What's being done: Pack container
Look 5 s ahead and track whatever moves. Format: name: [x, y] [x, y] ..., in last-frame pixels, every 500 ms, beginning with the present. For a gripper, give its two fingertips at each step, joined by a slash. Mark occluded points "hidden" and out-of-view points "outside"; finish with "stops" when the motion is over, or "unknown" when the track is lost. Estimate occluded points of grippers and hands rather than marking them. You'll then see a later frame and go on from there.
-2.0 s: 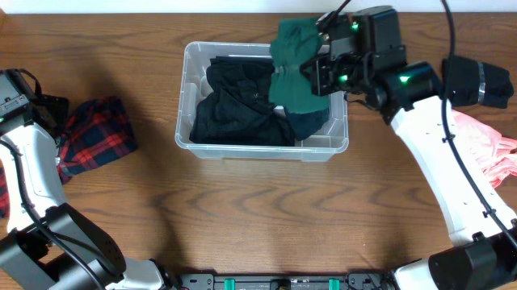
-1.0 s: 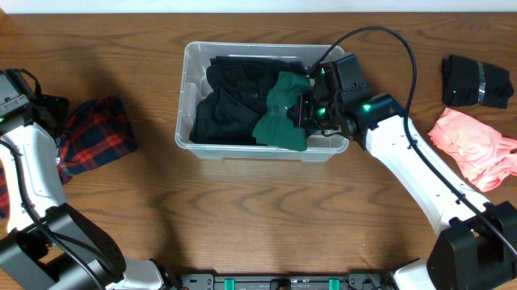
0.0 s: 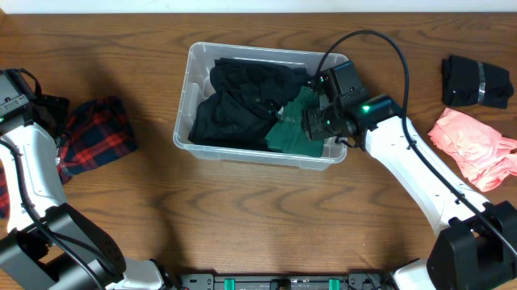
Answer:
robot's right gripper: [303, 125]/[326, 121] [308, 101]/[331, 93] [310, 126]/[310, 126] [307, 149]/[307, 149] [303, 129]/[303, 129] [323, 105]/[323, 105] [315, 119]/[315, 119] [318, 106]/[324, 104] [441, 56]/[468, 66] [469, 67]/[497, 84] [466, 63]/[490, 83]

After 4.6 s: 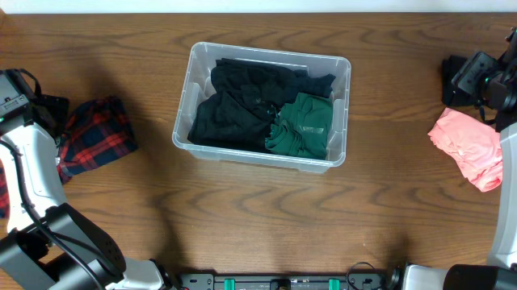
robot's right gripper: [469, 67]/[497, 85] [461, 64]/[484, 84] [438, 49]/[458, 68] [467, 61]/[478, 89] [489, 71]/[494, 105] [481, 65]/[487, 98] [466, 69]/[472, 97] [465, 64]/[471, 93] [478, 62]/[484, 95] [482, 75]/[485, 108] [477, 81]/[479, 108]

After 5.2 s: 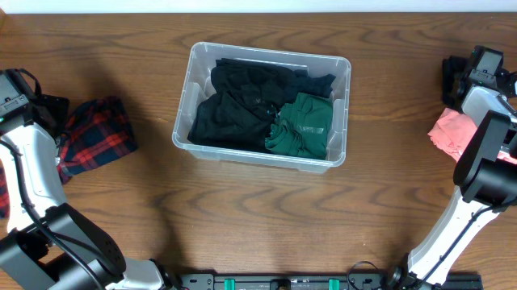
black garment with tape band: [477, 81] [473, 77] [436, 43] [360, 34] [291, 31] [284, 58] [293, 80] [304, 93] [316, 97] stops
robot's right gripper: [477, 83]/[479, 100] [475, 80]/[476, 83] [440, 37]/[441, 38] outside [302, 34]/[303, 34] [297, 60]/[298, 60] [307, 85]/[309, 85] [317, 98]/[319, 98] [315, 87]/[349, 89] [330, 71]/[344, 70] [330, 93]/[330, 93]

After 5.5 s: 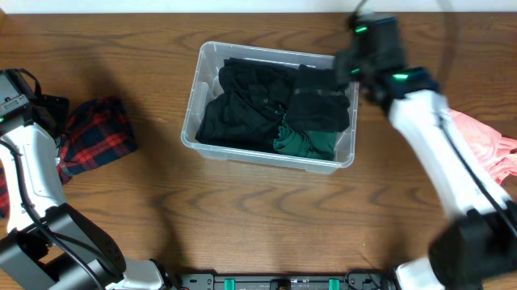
pink garment: [475, 148] [475, 148] [475, 148] [473, 148] [469, 145] [448, 112] [380, 58] [292, 38] [232, 69] [236, 91] [242, 103]
robot's right gripper: [351, 53]/[351, 53] [493, 95]/[513, 110] [495, 135]/outside [487, 153]/[508, 184] [490, 156]/[491, 158] [469, 130]/[470, 131] [411, 18]/[412, 18] [297, 36]/[299, 35] [246, 68]/[247, 68] [248, 91]/[248, 91] [258, 98]/[259, 97]

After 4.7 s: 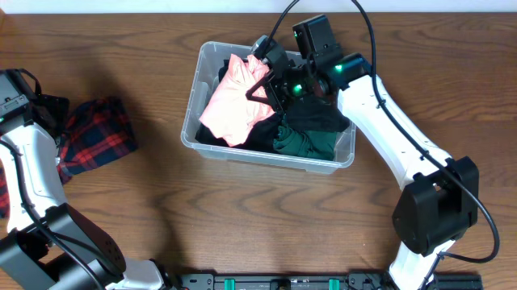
pink garment: [238, 100] [245, 106] [248, 99] stops
robot's left gripper: [45, 151]/[52, 110] [45, 151]/[52, 110] [45, 151]/[52, 110] [45, 151]/[52, 110] [45, 151]/[52, 110] [45, 151]/[52, 110] [45, 151]/[52, 110] [45, 151]/[53, 111] [46, 152]/[54, 117] [63, 181]/[54, 148] [72, 183]/[60, 153]
robot's right gripper: [250, 96]/[251, 95] [261, 101]/[261, 100] [260, 92]/[280, 74] [264, 74]/[276, 64] [267, 89]/[267, 89] [264, 83]/[268, 80] [370, 19]/[418, 13] [462, 45]/[508, 58] stops

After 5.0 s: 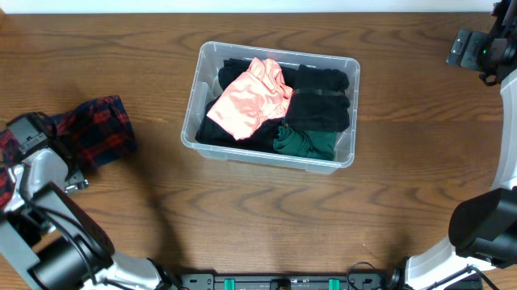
red and navy plaid garment: [65, 147] [65, 143] [61, 148] [85, 95] [186, 50] [230, 58] [259, 60] [271, 72] [270, 81] [267, 82] [265, 83]
robot's left gripper: [72, 183]/[60, 153] [71, 170]/[68, 162] [52, 155]/[51, 153] [64, 86]/[64, 84] [161, 39]/[162, 37] [214, 47]/[215, 45] [241, 58]/[242, 56] [264, 61]/[265, 60] [256, 81]/[260, 76] [247, 117]/[270, 97] [246, 115]/[265, 104]

